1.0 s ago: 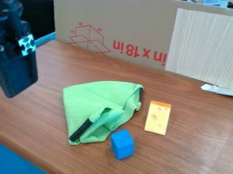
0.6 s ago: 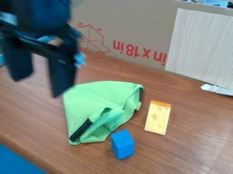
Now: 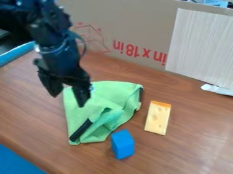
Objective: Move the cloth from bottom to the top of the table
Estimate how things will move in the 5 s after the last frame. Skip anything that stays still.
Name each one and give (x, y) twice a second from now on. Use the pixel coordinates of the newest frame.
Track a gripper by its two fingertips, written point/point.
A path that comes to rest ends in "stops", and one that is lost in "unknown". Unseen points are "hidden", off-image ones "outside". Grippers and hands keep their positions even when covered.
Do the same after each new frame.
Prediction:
green cloth: (99, 108) (99, 108) (99, 108) (100, 106) (105, 99) (112, 89) (118, 82) (114, 89) (104, 102) (93, 116) (87, 124)
black robot gripper: (54, 96)/(81, 106) (63, 89)/(85, 95) (74, 94)/(96, 101) (80, 95)/(101, 101) (85, 91)/(107, 94) (95, 81)/(117, 84) (105, 72)/(127, 77) (100, 80)/(122, 87) (90, 91)/(112, 100) (81, 102)/(103, 114) (76, 110)/(98, 121)

